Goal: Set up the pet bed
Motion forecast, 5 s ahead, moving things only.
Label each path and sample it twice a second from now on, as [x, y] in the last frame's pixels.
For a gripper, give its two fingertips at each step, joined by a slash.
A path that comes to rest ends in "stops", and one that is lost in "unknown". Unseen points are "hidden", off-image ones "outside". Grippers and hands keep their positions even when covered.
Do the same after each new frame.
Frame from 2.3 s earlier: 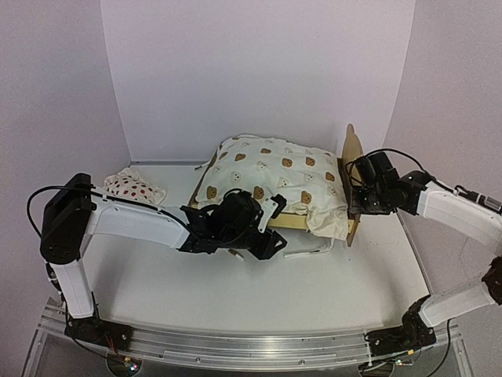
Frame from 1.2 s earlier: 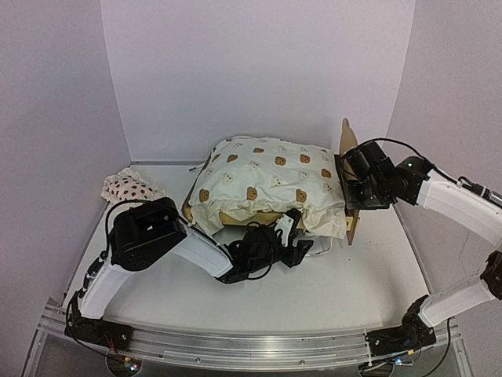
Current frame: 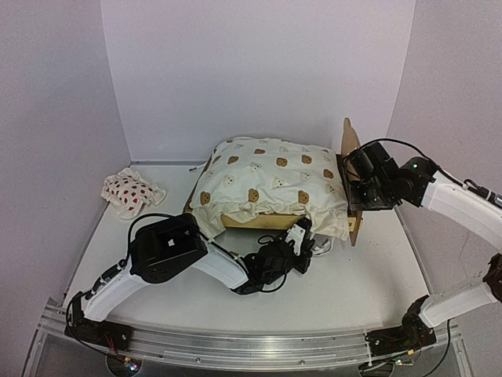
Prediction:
wooden pet bed frame: [281, 193] [277, 195] [272, 197] [272, 199] [272, 203] [267, 198] [262, 191] stops
bear-print cushion with ties: [271, 184] [268, 185] [264, 187] [262, 189] [261, 192] [257, 187] [253, 179] stops
robot's left gripper: [312, 241]/[312, 241] [324, 260]/[324, 260] [328, 266]/[328, 266] [322, 265]/[322, 265] [315, 258]/[315, 258] [296, 238]/[296, 238] [286, 243]/[286, 243] [289, 258]/[289, 258] [292, 264]/[292, 264] [304, 254]/[304, 254] [311, 250]/[311, 250]
robot's right gripper: [359, 198]/[361, 198] [358, 201]/[360, 201] [350, 209]/[352, 209] [344, 210]/[362, 211] [338, 248]/[354, 250] [326, 256]/[339, 257] [319, 247]/[333, 249] [311, 264]/[324, 266] [314, 267]/[314, 267] [327, 250]/[327, 250] [320, 254]/[320, 254]

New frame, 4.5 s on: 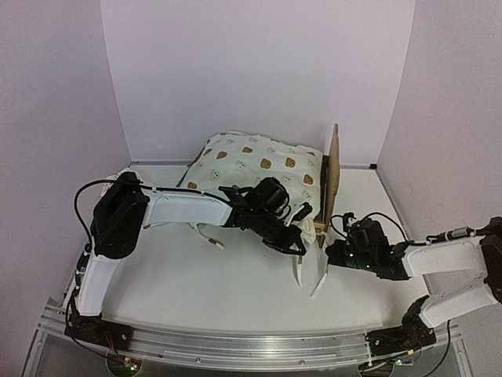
robot's left gripper: [304, 254]/[304, 254] [311, 250]/[311, 250] [312, 258]/[312, 258] [318, 261]/[318, 261] [322, 266]/[322, 266] [323, 270]/[328, 266] [310, 276]/[325, 277] [293, 291]/[306, 299] [298, 299]/[307, 307] [292, 298]/[292, 298] [276, 292]/[276, 292]
robot's right gripper: [327, 250]/[327, 250] [320, 254]/[320, 254] [324, 253]/[324, 253] [325, 260]/[326, 260] [329, 264]/[337, 270] [343, 258]/[351, 263] [343, 259]/[353, 261] [338, 254]/[348, 255] [340, 260]/[350, 260] [337, 269]/[347, 269] [325, 274]/[334, 273]

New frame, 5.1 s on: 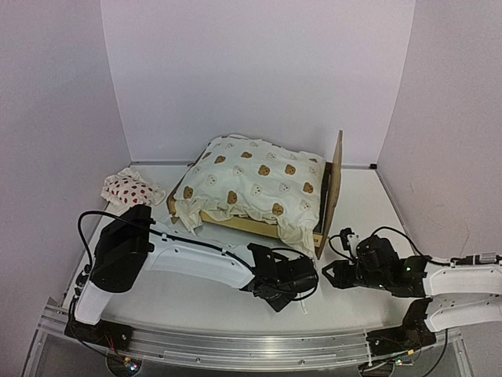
robot's left gripper: [276, 291]/[276, 291] [281, 282]/[281, 282] [280, 284]/[280, 284] [275, 288]/[275, 288] [273, 290]/[274, 290] [281, 285]/[281, 285] [281, 285]/[281, 285] [278, 284]/[278, 284] [274, 277]/[274, 277] stops
robot's right gripper: [323, 271]/[333, 270] [310, 272]/[320, 271] [298, 299]/[309, 295] [300, 299]/[307, 295] [295, 304]/[306, 299] [306, 299]/[320, 294] [297, 306]/[310, 302] [301, 306]/[301, 306] [305, 310]/[305, 310] [301, 310]/[312, 306] [318, 274]/[329, 273]

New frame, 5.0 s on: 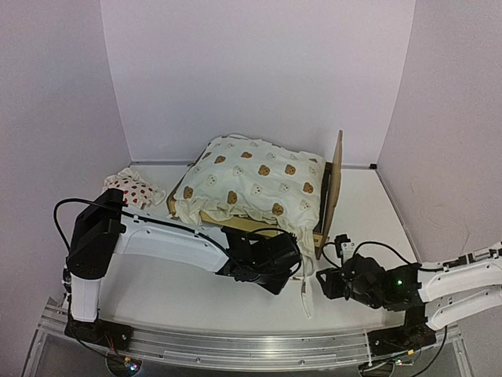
robot's left gripper: [276, 277]/[276, 277] [278, 277]/[278, 277] [279, 277]/[279, 277] [280, 278]/[280, 278] [292, 275]/[292, 275] [303, 262]/[303, 262] [311, 266]/[311, 266] [308, 262]/[308, 262] [310, 271]/[310, 271] stops
robot's right gripper: [318, 274]/[329, 273] [313, 273]/[323, 273] [311, 266]/[319, 267] [311, 266]/[316, 267] [316, 263]/[316, 263] [318, 261]/[318, 261] [318, 261]/[318, 261] [317, 266]/[317, 266] [310, 268]/[311, 268] [308, 274]/[316, 274] [319, 268]/[334, 267]

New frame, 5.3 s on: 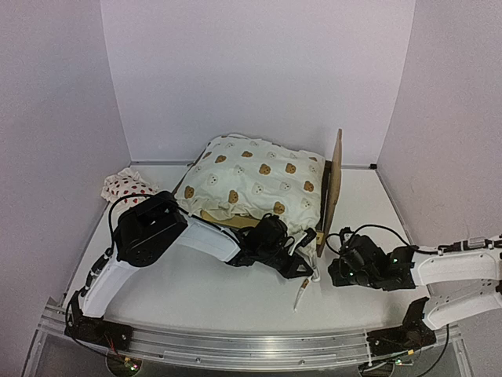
robot's left gripper: [311, 272]/[311, 272] [311, 272]/[311, 272] [311, 272]/[311, 272] [311, 272]/[311, 272] [311, 272]/[311, 272] [310, 271]/[312, 273] [297, 270]/[306, 277] [298, 279]/[306, 287] [301, 281]/[301, 281] [289, 274]/[289, 274] [263, 252]/[263, 252]
robot's right gripper: [329, 269]/[338, 269] [320, 267]/[329, 269] [313, 266]/[321, 270] [313, 263]/[321, 268] [313, 266]/[316, 268] [315, 267]/[315, 267] [316, 265]/[316, 265] [316, 265]/[316, 265] [316, 263]/[316, 263] [324, 258]/[324, 258] [344, 247]/[344, 247]

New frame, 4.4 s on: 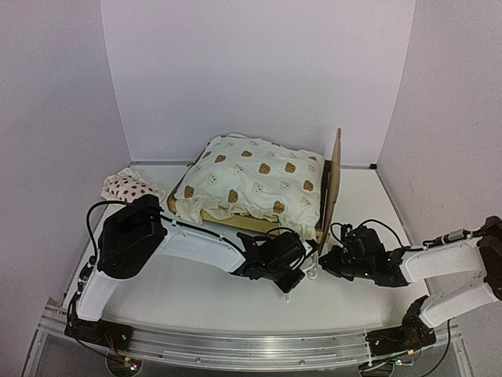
wooden pet bed frame: [260, 194] [260, 194] [260, 194] [260, 194] [260, 194] [260, 194] [260, 194] [269, 198] [280, 203] stops
bear-print cushion with ties: [252, 182] [252, 182] [252, 182] [253, 182] [253, 182] [253, 182] [253, 182] [261, 187] [272, 194] stops
robot's left gripper: [295, 276]/[295, 276] [268, 261]/[268, 261] [258, 248]/[258, 248] [254, 241]/[254, 241] [229, 226]/[248, 234] [172, 182]/[198, 185] [164, 196]/[180, 195] [173, 200]/[182, 199] [191, 225]/[204, 223] [162, 202]/[189, 200] [109, 198]/[129, 185]
robot's right gripper: [320, 260]/[320, 260] [335, 252]/[335, 252] [366, 235]/[366, 235] [373, 235]/[373, 235] [359, 197]/[376, 207] [317, 200]/[343, 204] [313, 215]/[340, 214] [328, 214]/[347, 212] [356, 204]/[375, 204] [365, 194]/[397, 194] [357, 193]/[388, 193]

